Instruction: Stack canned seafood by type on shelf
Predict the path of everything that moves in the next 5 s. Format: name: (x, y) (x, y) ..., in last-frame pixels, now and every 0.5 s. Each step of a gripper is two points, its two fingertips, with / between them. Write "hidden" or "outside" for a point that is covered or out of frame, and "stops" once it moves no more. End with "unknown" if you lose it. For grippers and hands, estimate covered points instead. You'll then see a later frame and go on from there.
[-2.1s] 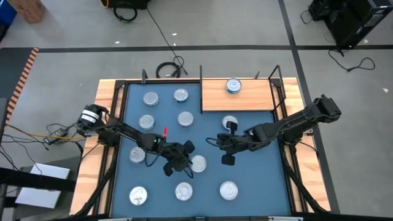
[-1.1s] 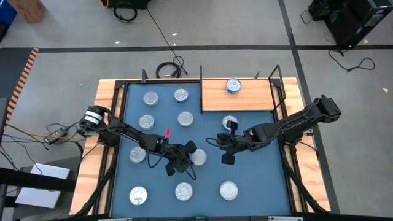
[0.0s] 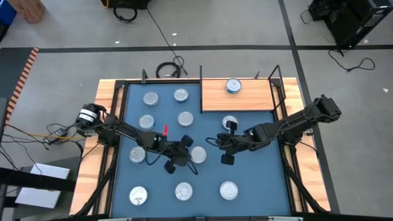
silver seafood can: (198, 155) (198, 155) (198, 150) (197, 149) (196, 149) (196, 146) (197, 145) (198, 146) (201, 144) (211, 130) (211, 114)
robot's left gripper: (192, 157)/(190, 160) (193, 157)/(191, 159) (194, 157)/(194, 157) (193, 155)/(193, 155) (194, 153)/(194, 153) (195, 150)/(195, 150) (197, 147)/(197, 147) (197, 150)/(197, 150) (199, 147)/(198, 152) (195, 142)/(193, 148) (191, 138)/(190, 144)
robot's right gripper: (216, 143)/(216, 143) (216, 143)/(216, 143) (216, 143)/(216, 143) (216, 143)/(216, 143) (215, 143)/(216, 143) (205, 151)/(206, 143) (201, 151)/(202, 140) (199, 151)/(200, 145) (201, 149)/(202, 144) (215, 135)/(216, 130) (219, 111)/(220, 106)

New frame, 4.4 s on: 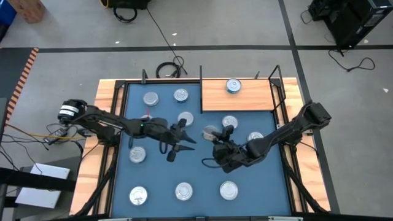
silver seafood can: (211, 133) (211, 117) (212, 101) (212, 88) stops
robot's left gripper: (196, 143)/(194, 149) (191, 138)/(190, 144) (191, 138)/(190, 144) (192, 138)/(191, 144) (192, 137)/(191, 143) (191, 138)/(191, 143) (191, 138)/(191, 143) (191, 138)/(191, 144) (191, 139)/(190, 144) (186, 141)/(185, 142) (177, 124)/(177, 124)
robot's right gripper: (212, 138)/(212, 133) (218, 115)/(220, 110) (215, 97)/(216, 92) (213, 93)/(213, 88) (212, 94)/(213, 86) (212, 93)/(214, 85) (211, 93)/(213, 85) (210, 92)/(212, 84) (212, 91)/(214, 86) (209, 116)/(209, 116) (209, 140)/(209, 140)

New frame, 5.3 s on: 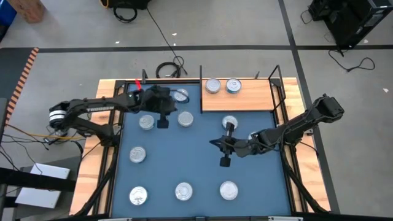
silver pull-tab can with blue label: (181, 96) (181, 96) (180, 96) (177, 101) (175, 110) (171, 118) (172, 124) (173, 129) (172, 133) (172, 134) (177, 138)
robot's left gripper: (177, 110)/(177, 110) (179, 95)/(179, 95) (180, 94)/(180, 94) (172, 103)/(172, 103) (171, 111)/(171, 111) (165, 118)/(165, 118) (171, 126)/(171, 126) (173, 129)/(173, 129) (171, 133)/(171, 133) (164, 124)/(164, 124) (170, 133)/(170, 133)
robot's right gripper: (210, 142)/(210, 142) (210, 142)/(210, 142) (210, 143)/(210, 143) (211, 145)/(211, 144) (212, 149)/(212, 148) (213, 150)/(213, 150) (212, 149)/(212, 149) (211, 146)/(211, 145) (209, 147)/(209, 146) stops

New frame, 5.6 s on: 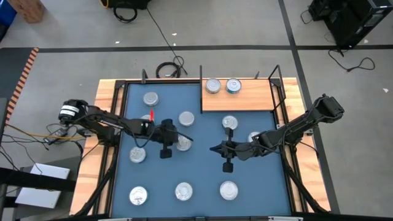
silver pull-tab can with blue label: (183, 143) (184, 144) (185, 145) (186, 146) (188, 147) (190, 147) (191, 146) (195, 144) stops
robot's left gripper: (178, 141)/(178, 142) (179, 134)/(179, 134) (177, 139)/(177, 139) (179, 147)/(179, 148) (181, 137)/(181, 138) (184, 139)/(184, 139) (184, 143)/(184, 143) (185, 151)/(185, 151) (186, 144)/(186, 144) (181, 143)/(181, 144) (180, 143)/(180, 144)
robot's right gripper: (210, 150)/(210, 149) (210, 150)/(210, 149) (211, 146)/(211, 146) (209, 148)/(209, 147) (195, 157)/(195, 157) (191, 156)/(191, 155) (197, 150)/(197, 150) (205, 146)/(205, 145) (198, 139)/(200, 135) stops

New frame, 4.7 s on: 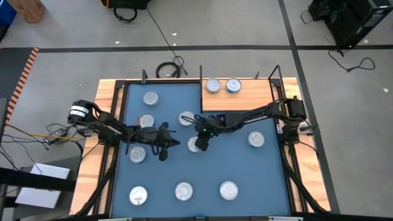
silver pull-tab can with blue label: (195, 144) (198, 142) (201, 139) (208, 131) (210, 128) (210, 128) (209, 129) (206, 131) (213, 124) hidden hidden
robot's right gripper: (198, 137)/(199, 134) (198, 137)/(198, 136) (204, 131)/(204, 131) (208, 130)/(208, 130) (210, 136)/(211, 133) (212, 137)/(211, 134) (210, 136)/(210, 136) (205, 139)/(205, 139) (211, 130)/(211, 130) (230, 114)/(230, 114) (240, 104)/(240, 104)

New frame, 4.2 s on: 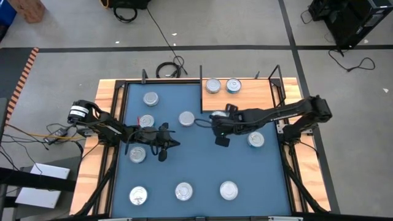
silver pull-tab can with blue label: (219, 118) hidden hidden hidden hidden hidden hidden (257, 85) stops
robot's left gripper: (180, 144)/(180, 144) (180, 144)/(180, 144) (180, 144)/(180, 145) (180, 144)/(180, 145) (180, 144)/(180, 145) (180, 144)/(180, 144) (180, 144)/(180, 145) (180, 145)/(180, 145) (183, 147)/(183, 147) (187, 151)/(187, 151) (178, 155)/(178, 155)
robot's right gripper: (218, 124)/(218, 124) (234, 109)/(234, 109) (244, 101)/(244, 101) (250, 91)/(250, 91) (252, 90)/(252, 90) (252, 89)/(252, 89) (251, 87)/(254, 83) (241, 87)/(242, 86) (226, 109)/(226, 109) (222, 132)/(222, 132) (217, 144)/(217, 143)

